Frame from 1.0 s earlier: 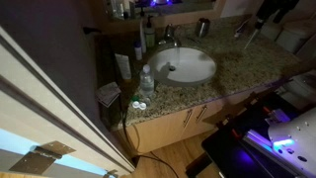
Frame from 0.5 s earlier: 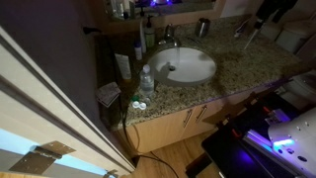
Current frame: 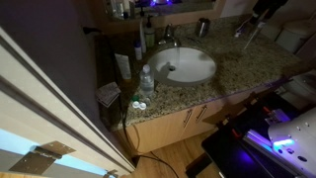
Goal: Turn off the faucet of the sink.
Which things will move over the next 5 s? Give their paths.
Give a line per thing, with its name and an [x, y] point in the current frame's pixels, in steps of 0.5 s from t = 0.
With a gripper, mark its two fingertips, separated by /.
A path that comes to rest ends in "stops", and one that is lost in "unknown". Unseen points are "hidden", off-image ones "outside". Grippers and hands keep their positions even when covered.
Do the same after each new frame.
gripper: [267, 18]/[252, 23] [279, 26]/[267, 31] [285, 28]/[276, 32] [284, 10]/[273, 14] outside [235, 0]/[220, 3] [229, 0]/[213, 3] [202, 11]/[186, 12] [198, 13]/[182, 14] [188, 22]/[173, 23] [184, 21]/[169, 21]

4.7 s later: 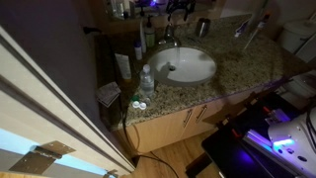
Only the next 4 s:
gripper: [184, 21]/[170, 21] [182, 25]/[168, 25] [179, 28]/[165, 27] [176, 28]/[167, 28] [172, 28]/[168, 28] [175, 32]/[171, 33] [176, 34]/[172, 34] [177, 34]/[173, 34] [183, 39]/[176, 40]

